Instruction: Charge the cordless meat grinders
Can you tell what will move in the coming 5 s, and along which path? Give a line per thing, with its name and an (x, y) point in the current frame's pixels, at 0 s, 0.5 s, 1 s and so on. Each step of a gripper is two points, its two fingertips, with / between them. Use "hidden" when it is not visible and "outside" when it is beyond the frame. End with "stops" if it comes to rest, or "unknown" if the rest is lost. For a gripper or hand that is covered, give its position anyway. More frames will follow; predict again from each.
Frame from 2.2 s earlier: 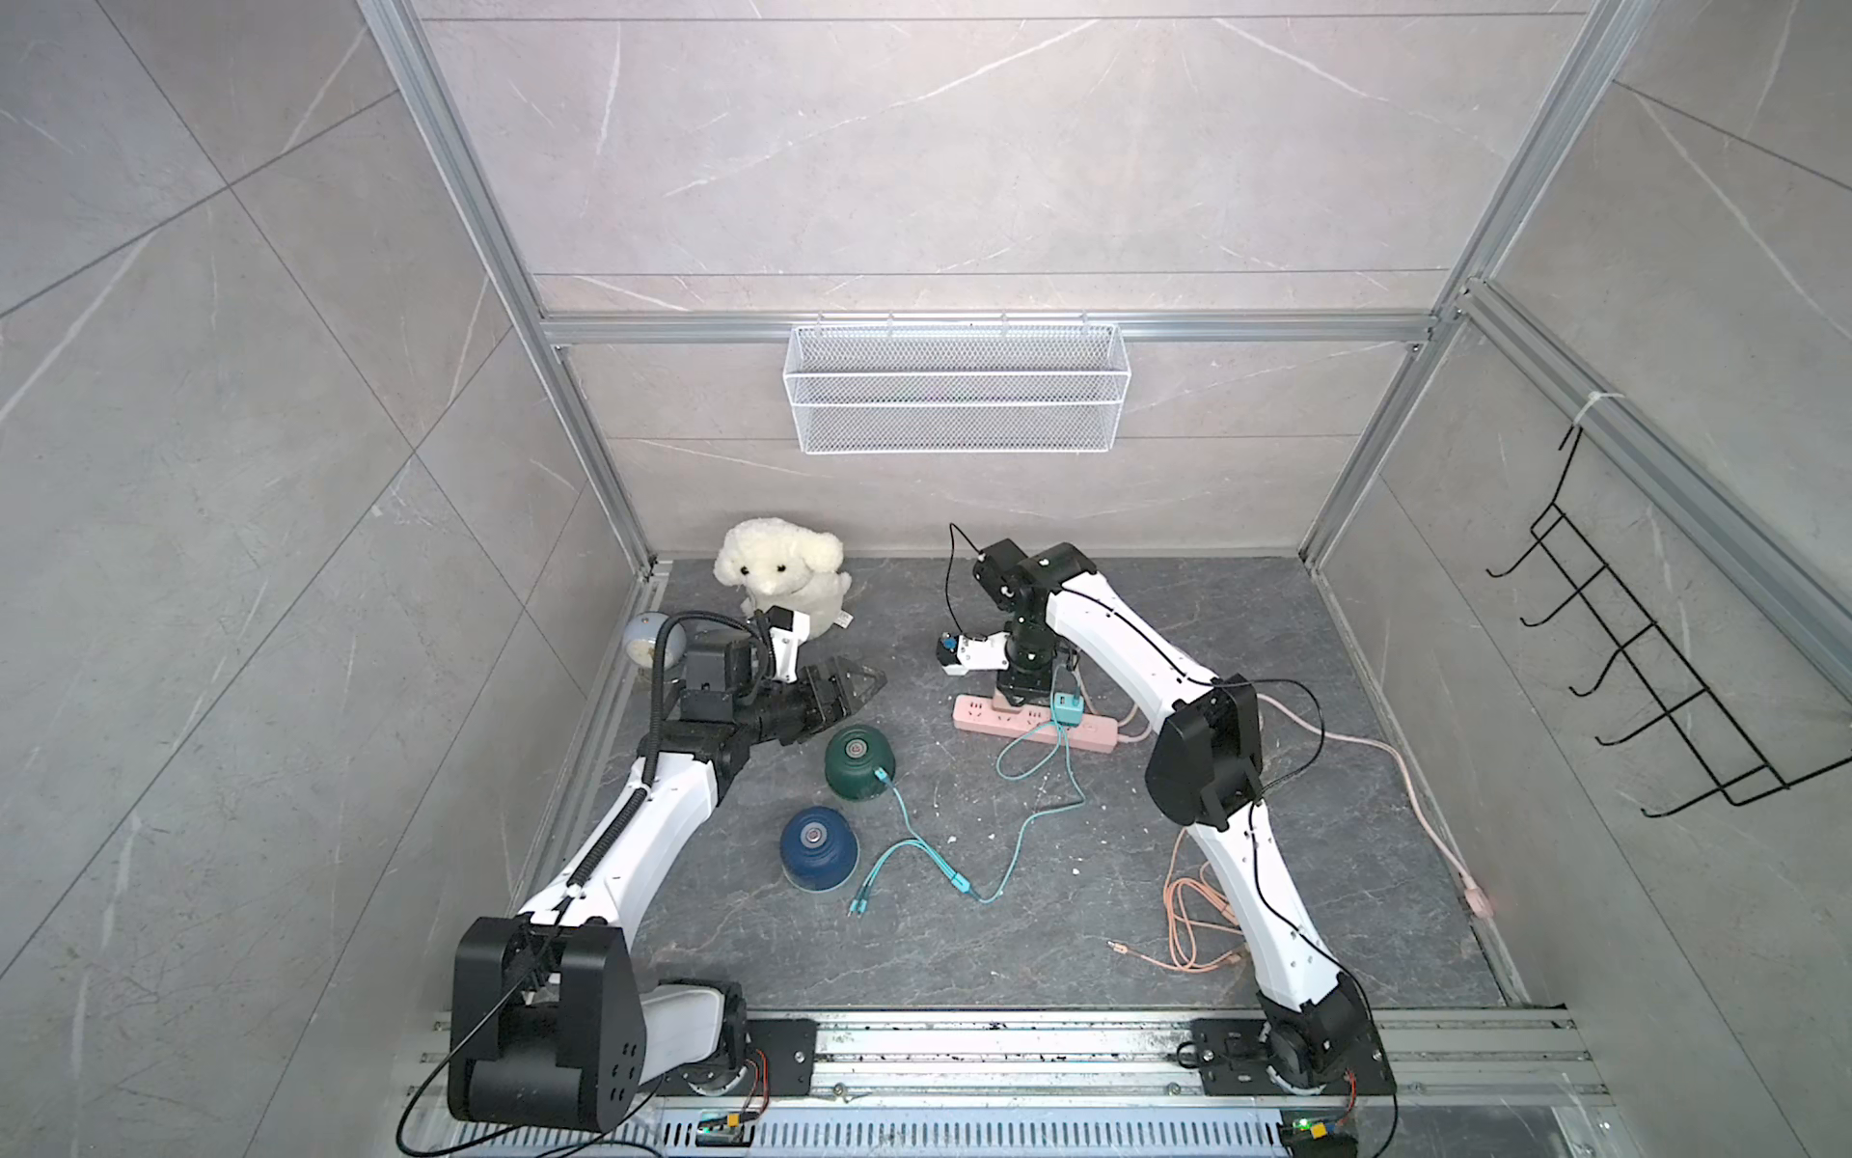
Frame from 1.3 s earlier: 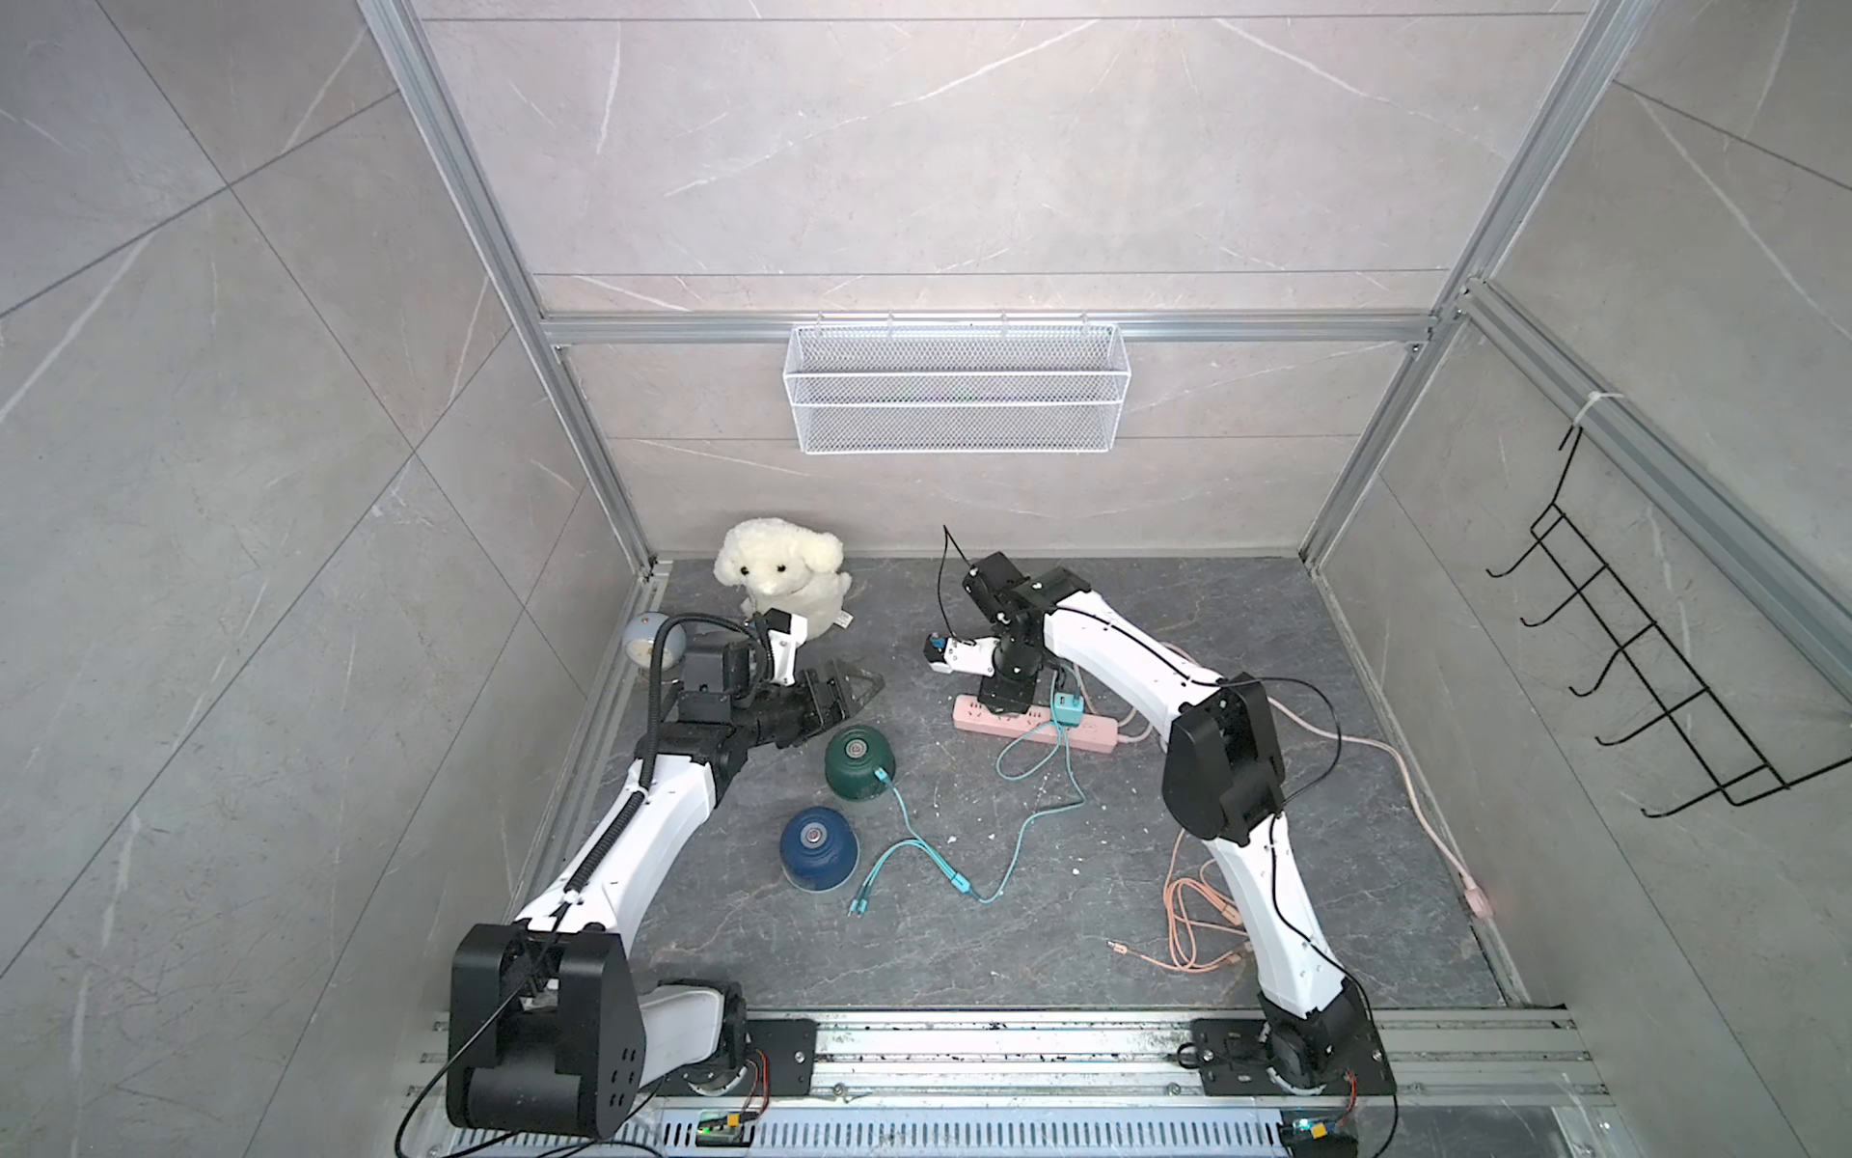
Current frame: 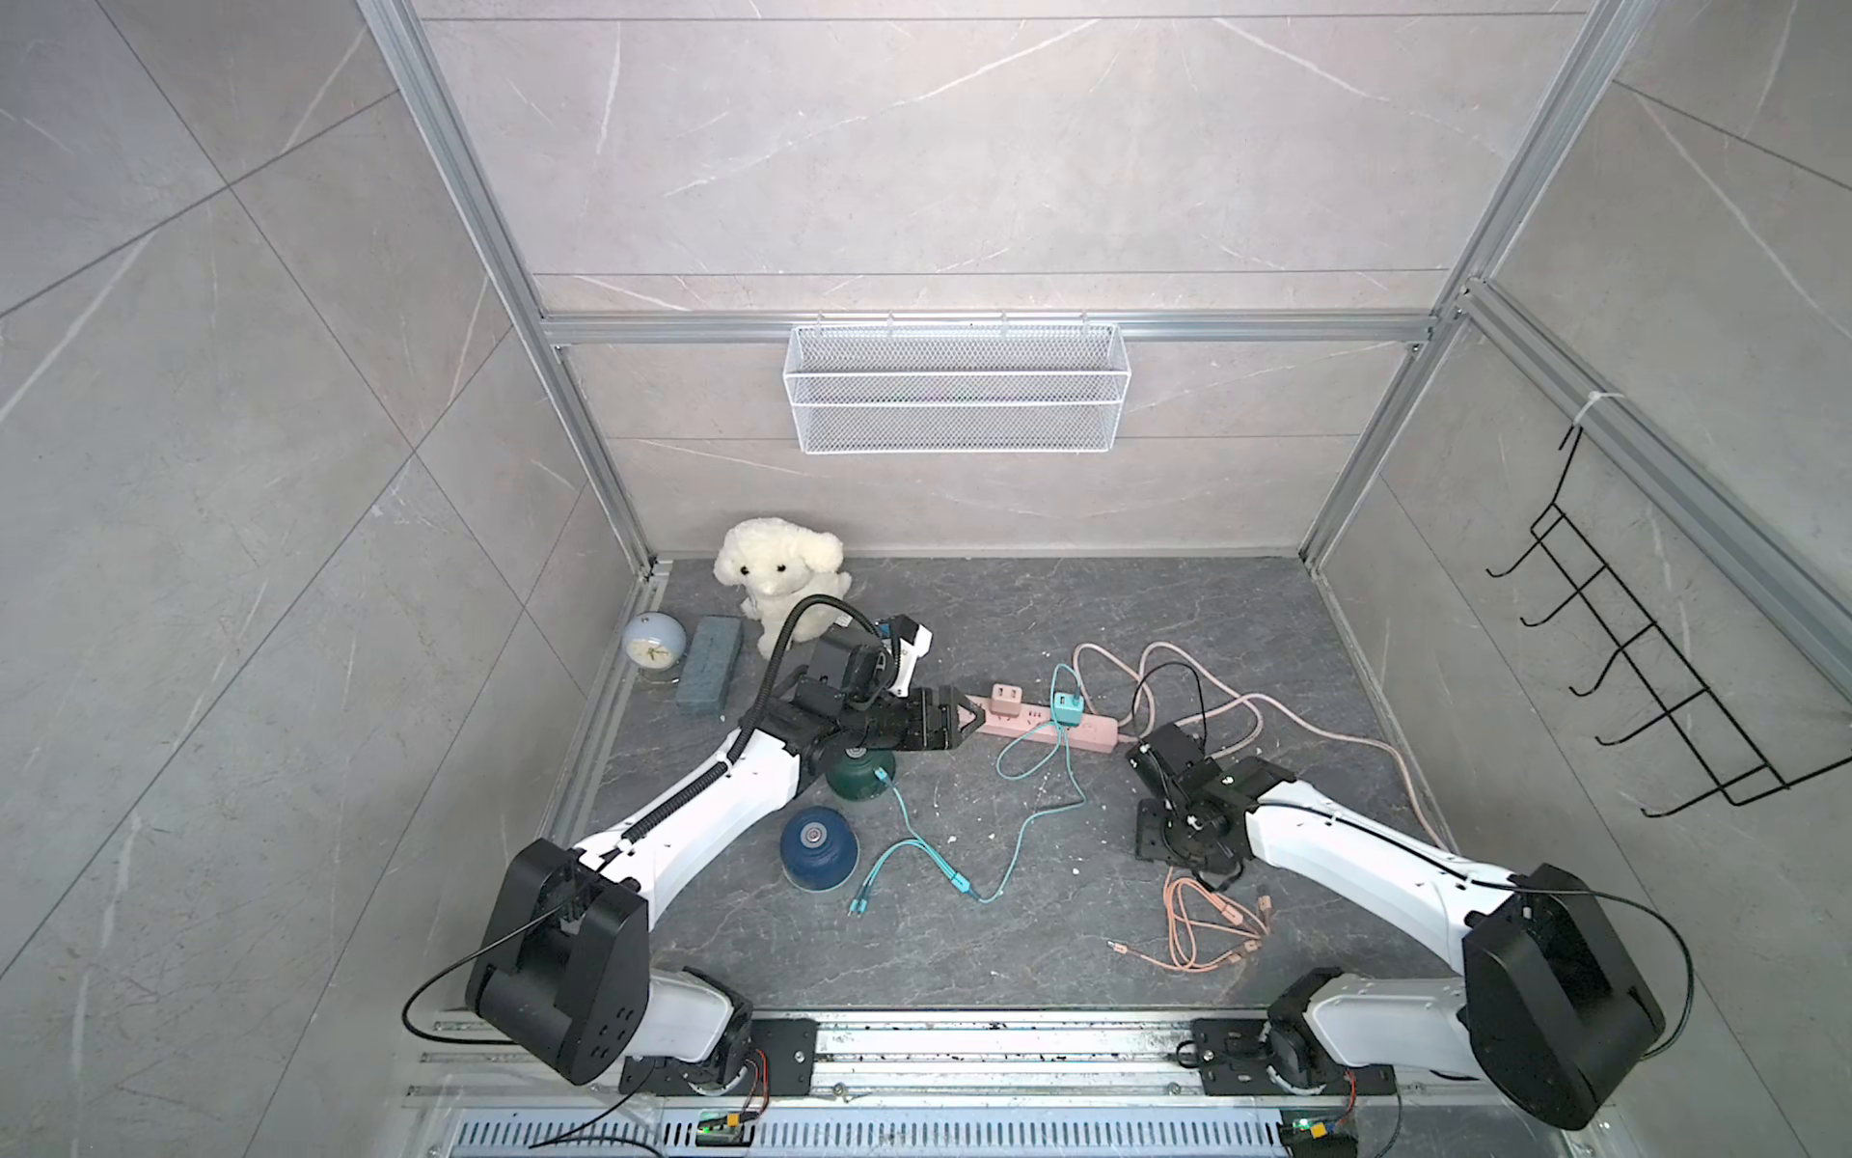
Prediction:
pink multi-head charging cable: (1201, 924) (1189, 928) (1133, 916) (1092, 902) (1091, 897) (1079, 895) (1064, 883) (1054, 869) (1043, 881) stops
robot's right gripper: (1147, 841)/(1194, 849) (1142, 873)/(1155, 876) (1043, 847)/(1047, 847) (1087, 823)/(1122, 824) (1167, 845)/(1207, 854) (1176, 873)/(1192, 877) (1138, 819)/(1141, 820) (1047, 770)/(1049, 769) (1022, 834)/(1022, 831) (1013, 818)/(1013, 814) (1011, 814)/(1012, 811)

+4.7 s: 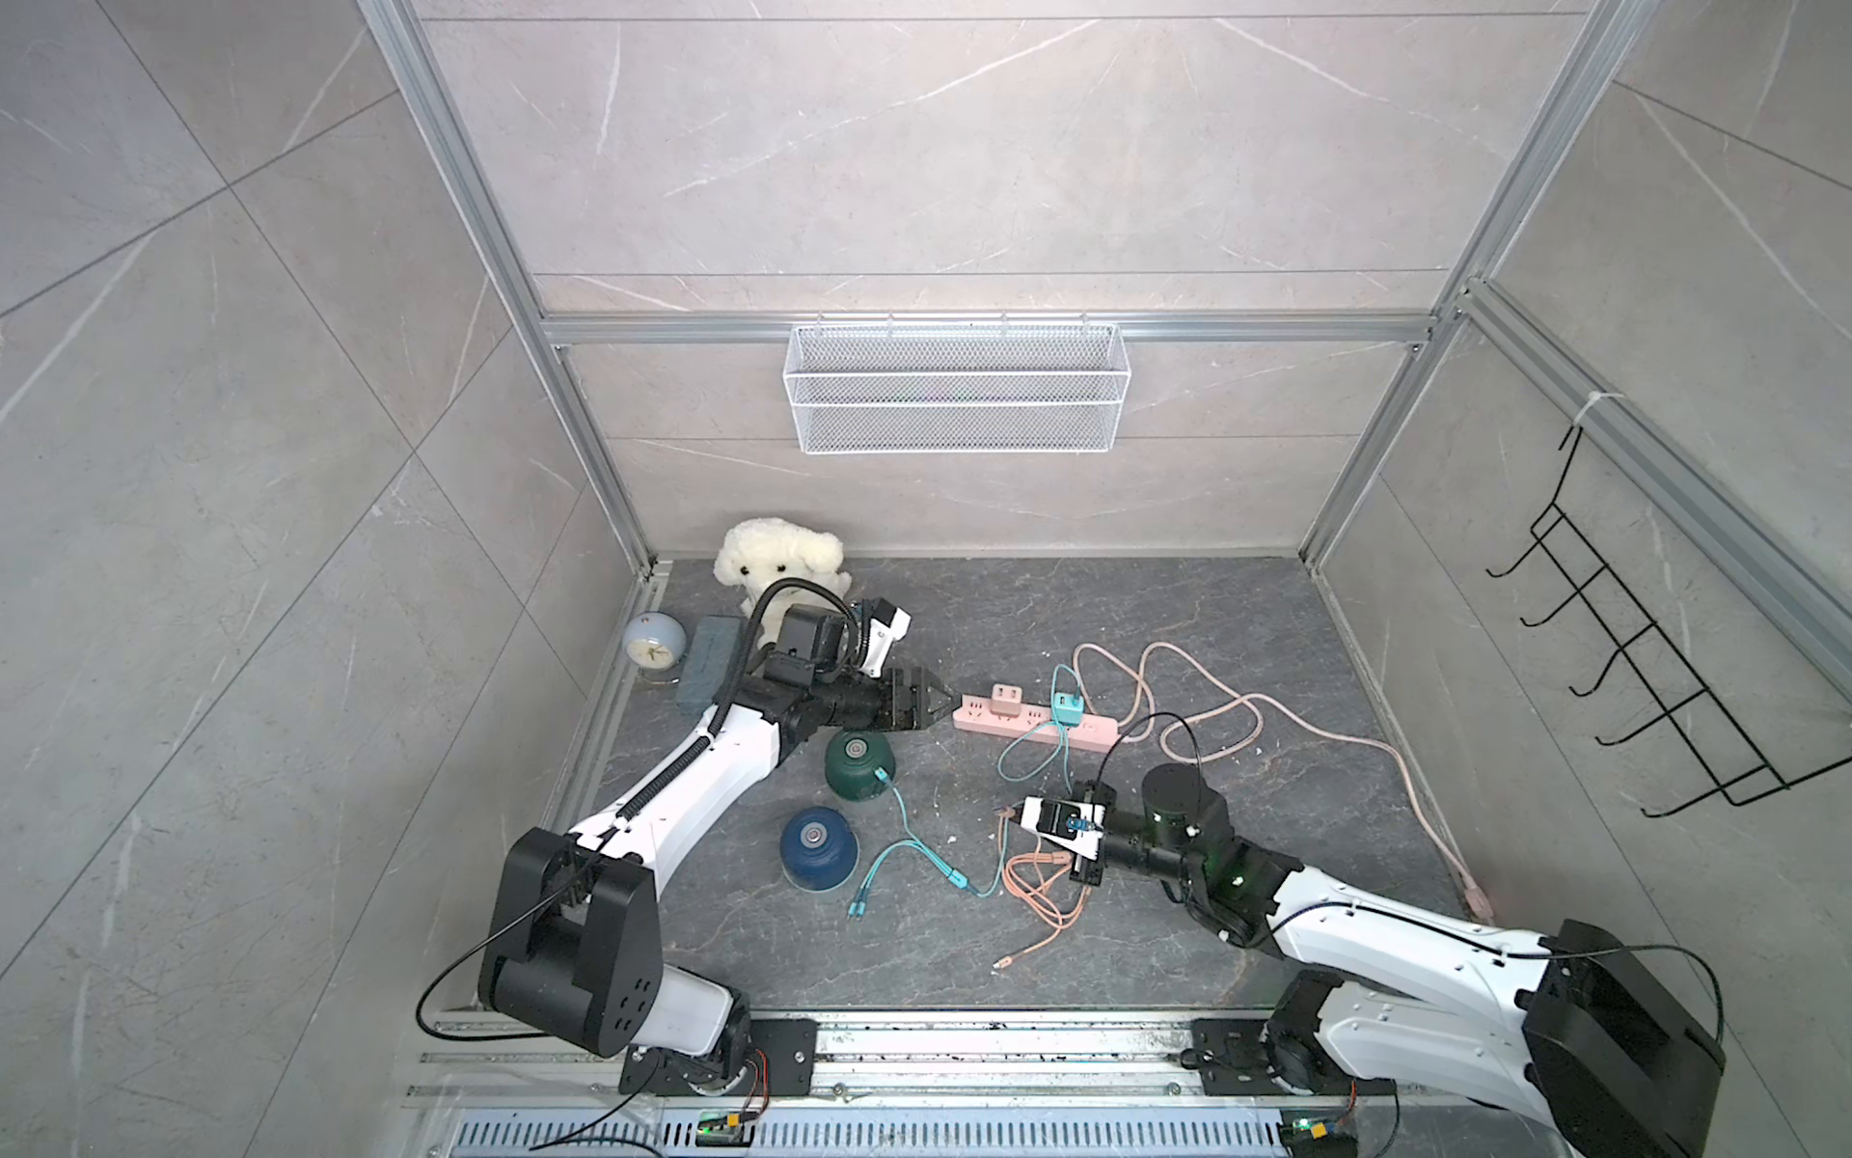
robot's left gripper: (922, 702)/(960, 701) (931, 711)/(963, 708) (963, 747)/(984, 734) (975, 758)/(989, 742) (981, 748)/(991, 733) (988, 744)/(990, 740) (991, 728)/(992, 727) (994, 722)/(994, 721) (996, 713)/(996, 712) stops
robot's right gripper: (1012, 816)/(1012, 812) (1015, 802)/(1016, 799) (1009, 767)/(1010, 764) (1000, 745)/(1001, 742) (1002, 722)/(1003, 720) (997, 733)/(999, 728) (993, 760)/(1008, 716) (1019, 713)/(1044, 708) (1002, 715)/(1019, 728) (994, 689)/(1001, 699) (1002, 678)/(1003, 681)

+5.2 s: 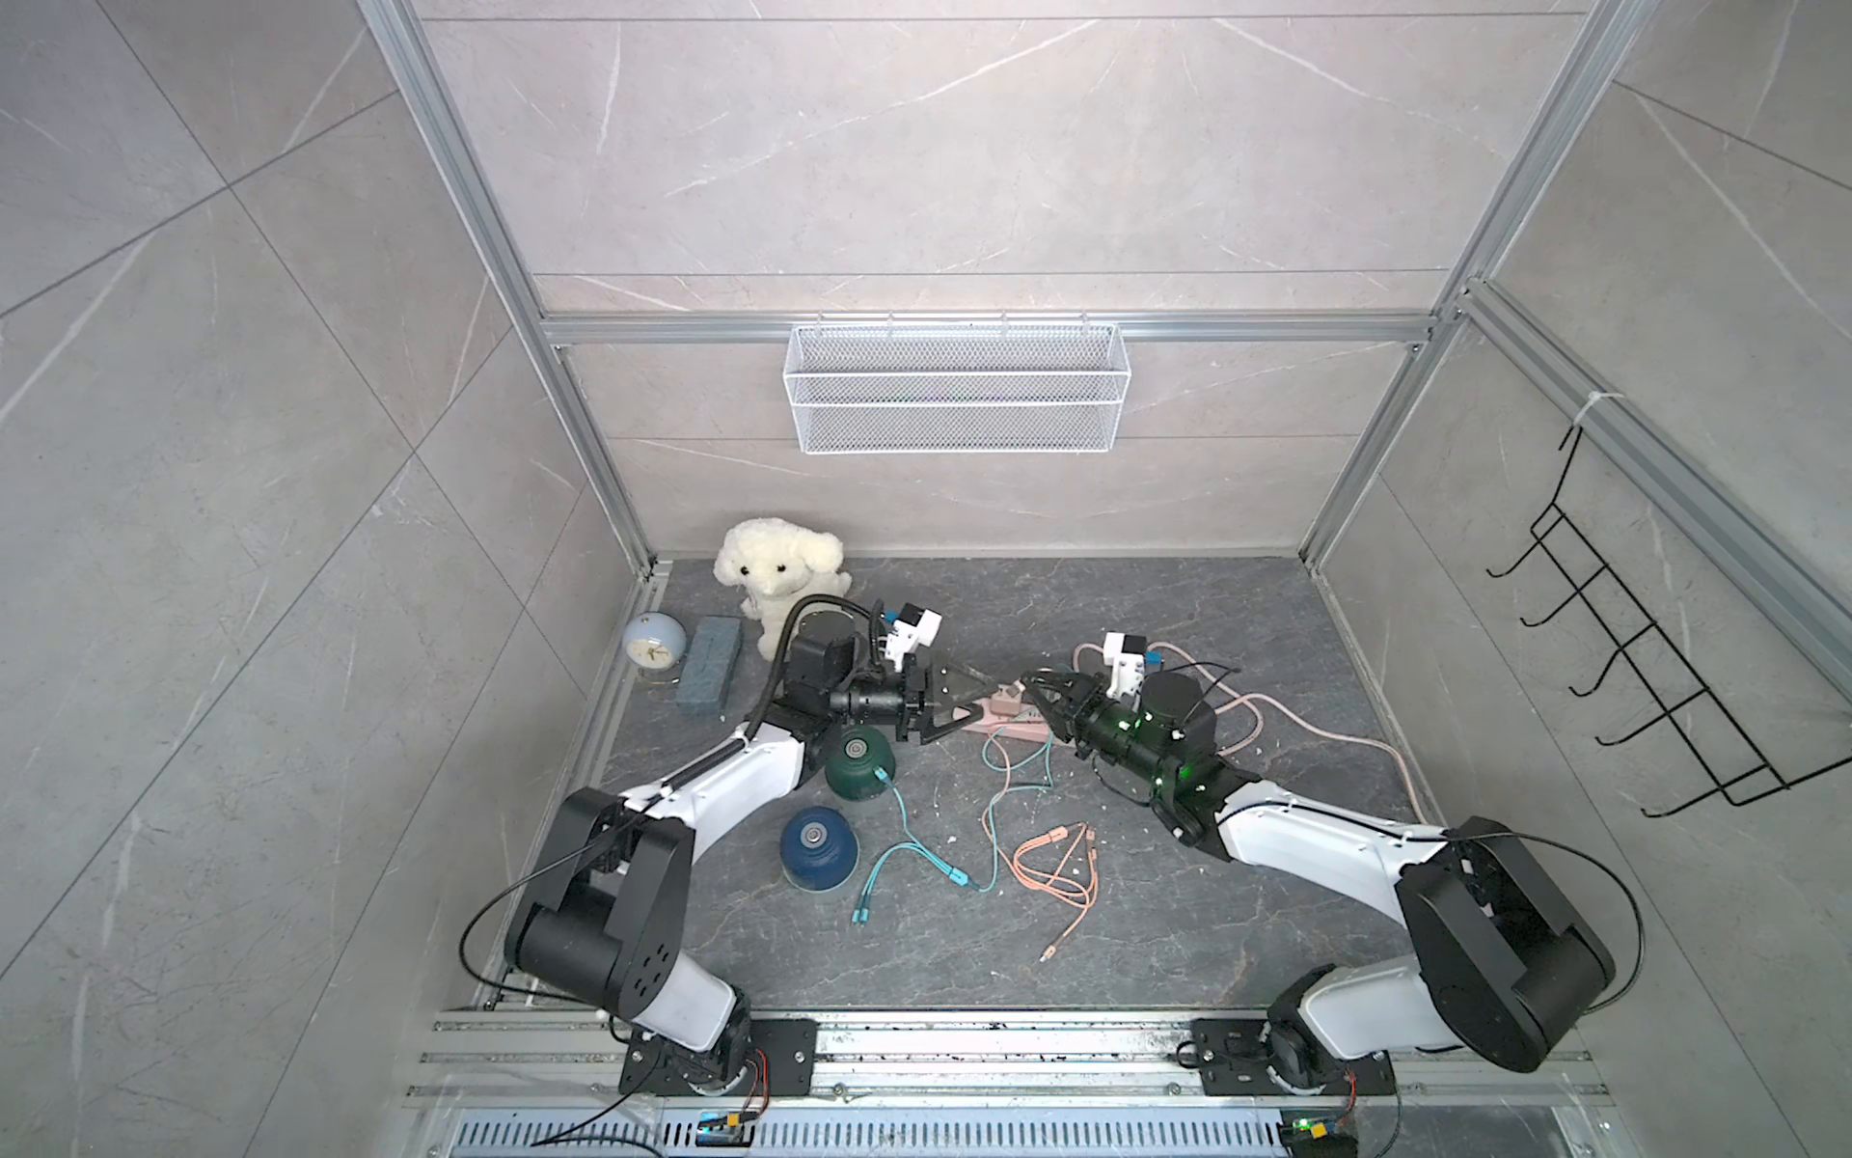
robot's left gripper: (982, 713)/(992, 693) (939, 699)/(950, 679) (914, 702)/(926, 684) (910, 703)/(923, 688) (936, 706)/(950, 691) (1023, 724)/(1031, 717) (1042, 727)/(1043, 726) (1021, 729)/(1023, 730) (1004, 728)/(1006, 729) stops
robot's right gripper: (1023, 677)/(1024, 679) (1043, 683)/(1043, 687) (1051, 687)/(1050, 690) (1054, 686)/(1054, 689) (1072, 662)/(1074, 664) (1049, 697)/(1051, 697) (1037, 690)/(1038, 689) (1015, 692)/(1052, 696) (989, 702)/(1045, 712) (978, 691)/(1018, 705) (977, 700)/(1004, 712)

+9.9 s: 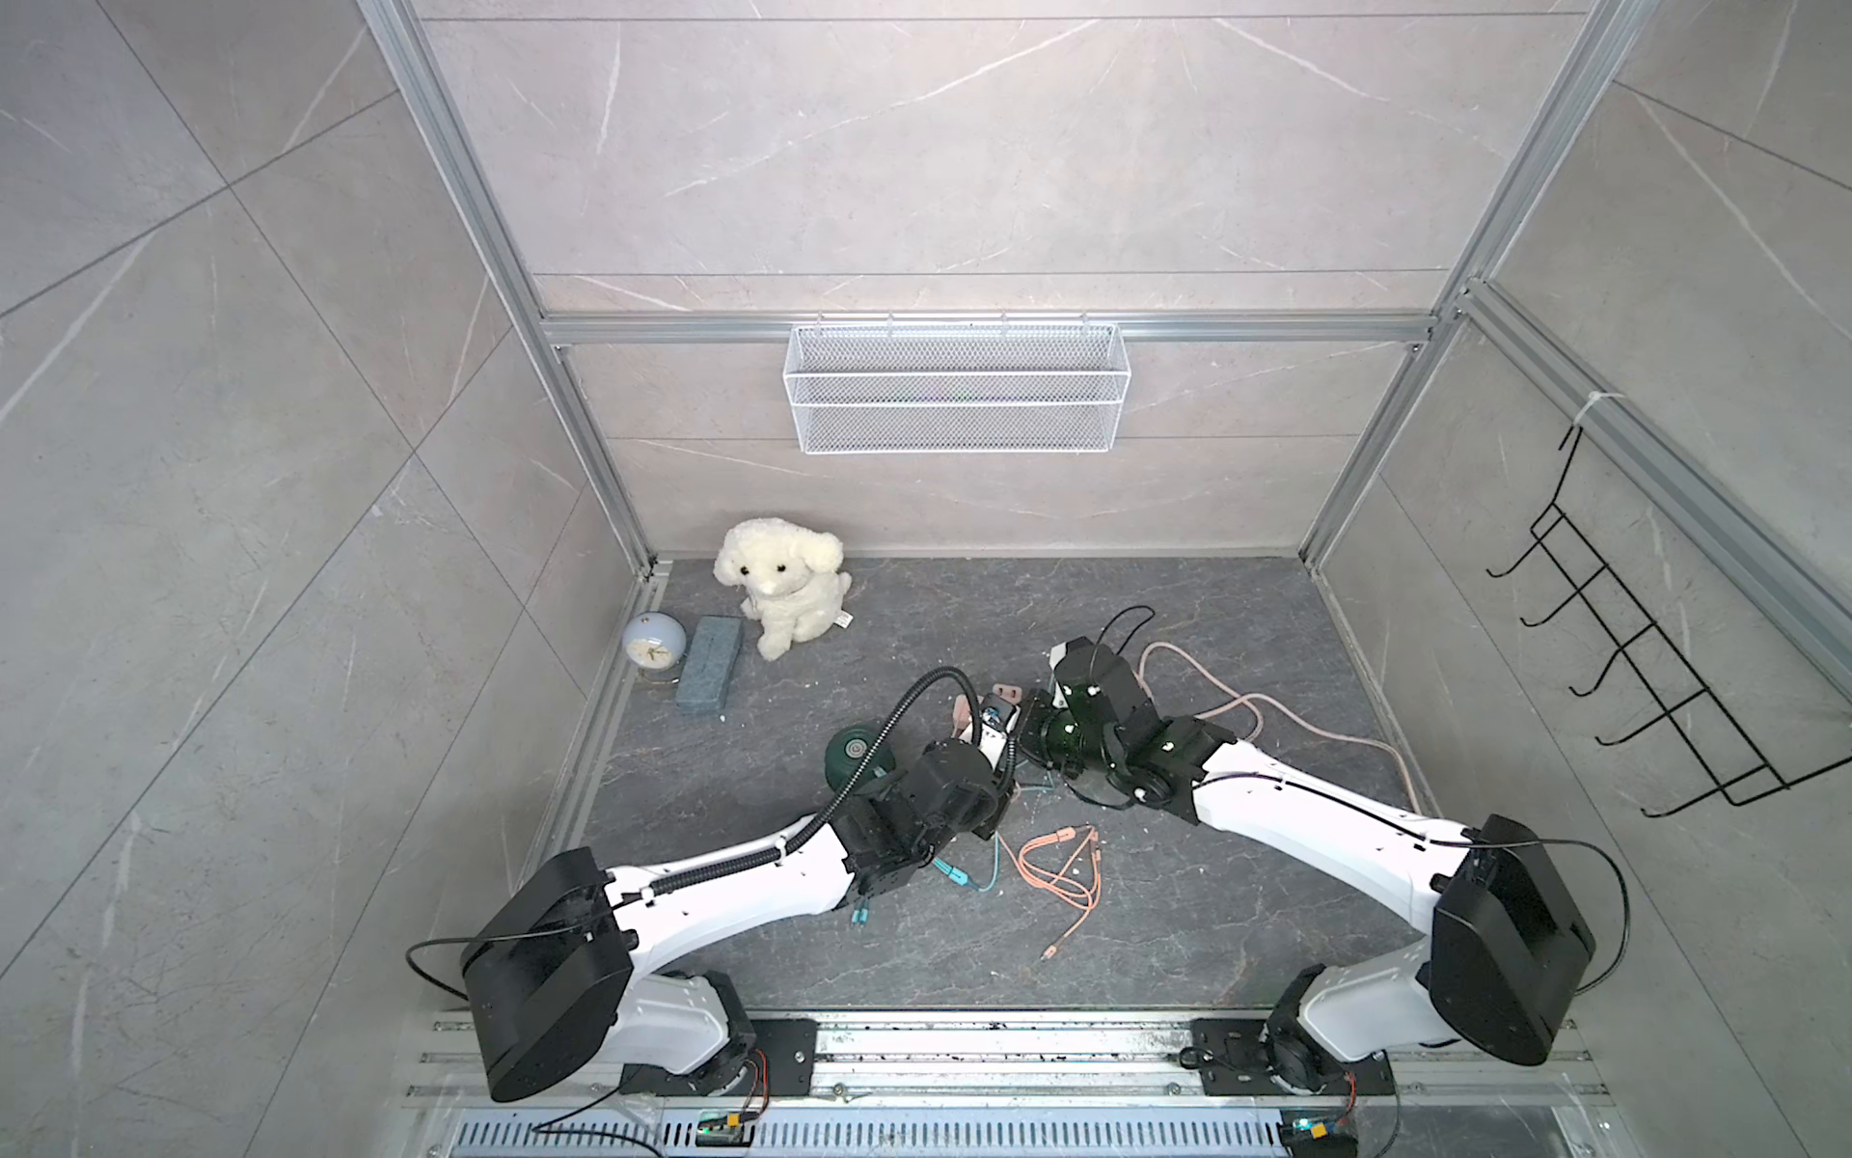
robot's left gripper: (995, 752)/(998, 753) (982, 740)/(1017, 761) (922, 720)/(972, 744) (885, 724)/(935, 738) (863, 715)/(913, 724) stops
robot's right gripper: (993, 722)/(1000, 726) (998, 722)/(1001, 724) (1011, 697)/(1014, 698) (1006, 667)/(1009, 666) stops

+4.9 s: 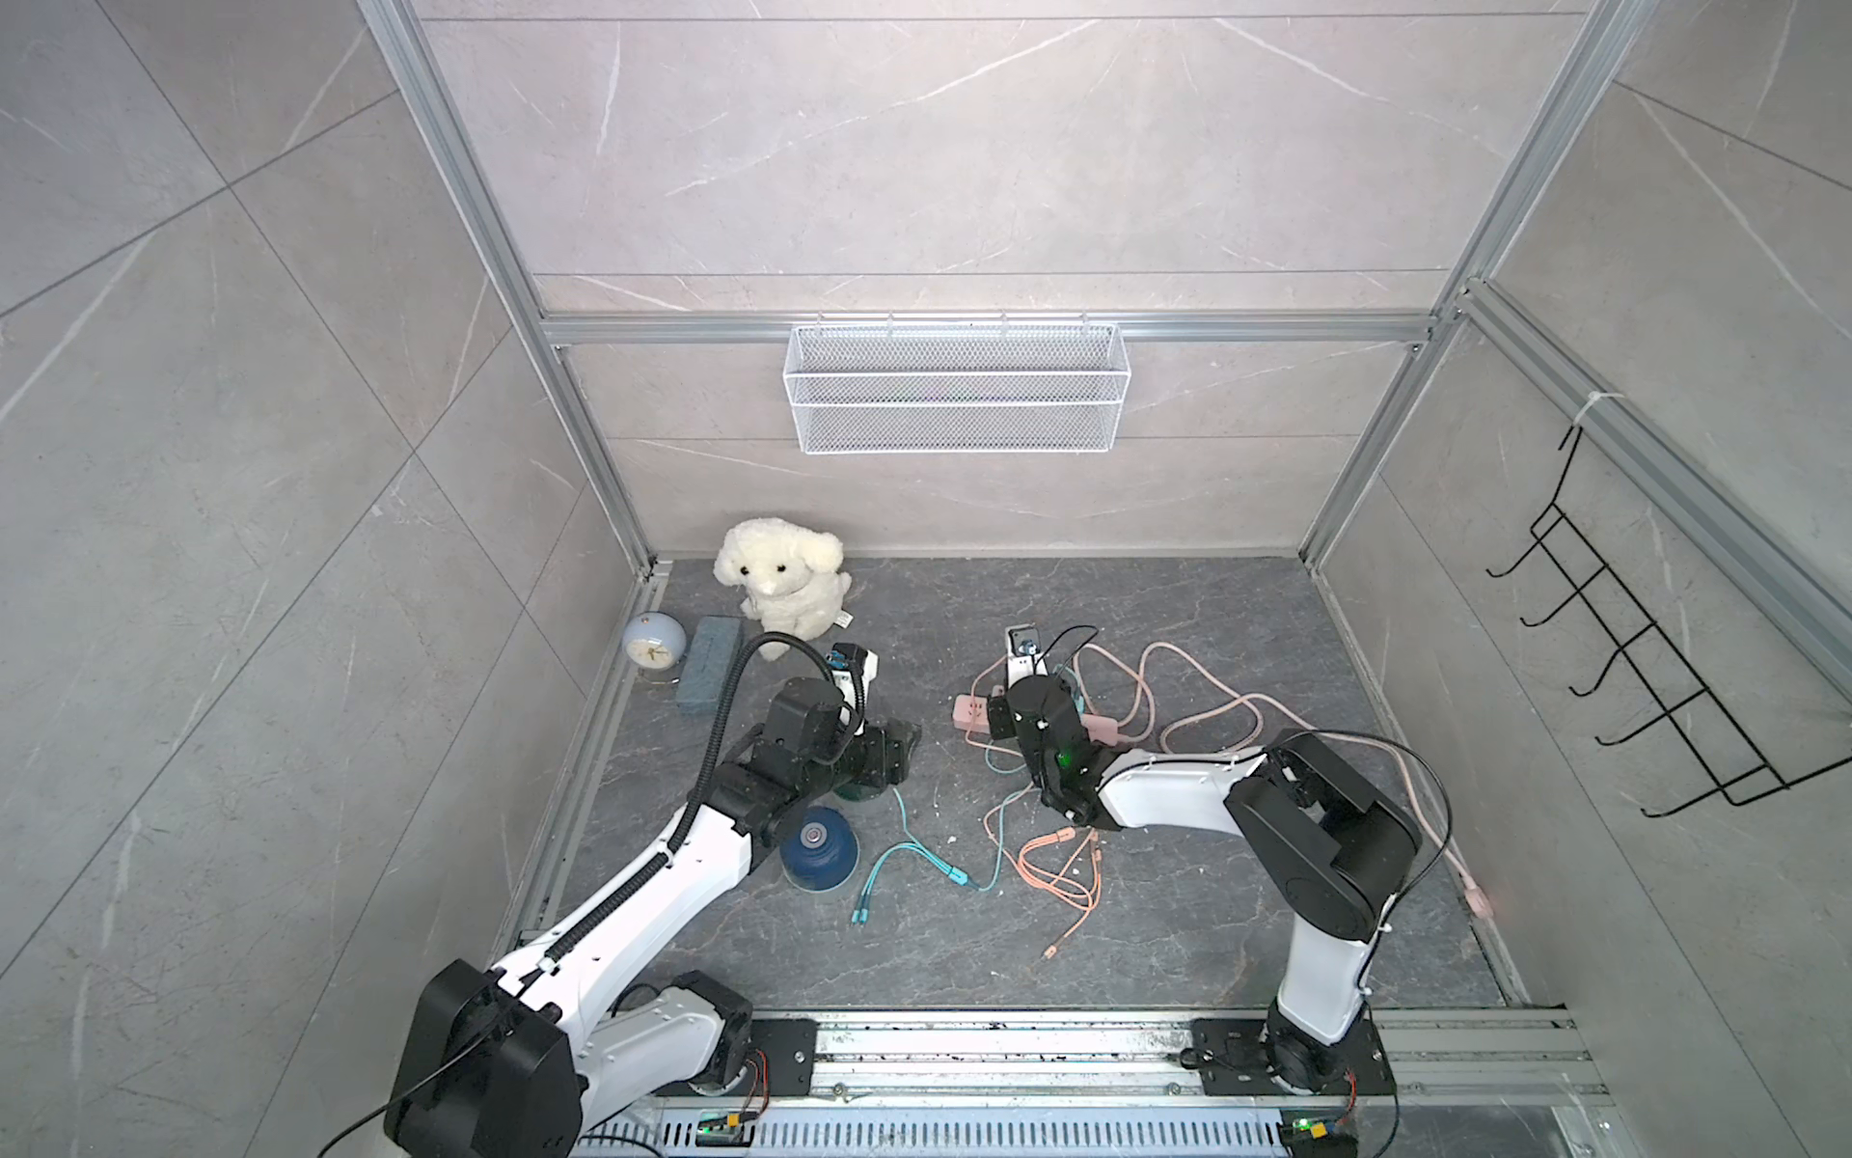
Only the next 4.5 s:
robot's left gripper: (873, 722)/(921, 729) (898, 695)/(945, 709) (950, 692)/(982, 713) (977, 713)/(985, 719) (976, 716)/(993, 732) (993, 741)/(994, 741) (990, 737)/(995, 743) (986, 760)/(987, 761) stops
robot's right gripper: (1009, 669)/(1012, 668) (1012, 677)/(1015, 676) (995, 700)/(997, 698) (986, 725)/(988, 723) (984, 745)/(985, 742) (986, 755)/(987, 753) (988, 753)/(990, 751) (989, 747)/(990, 745) (994, 752)/(1004, 739) (1003, 747)/(1008, 742)

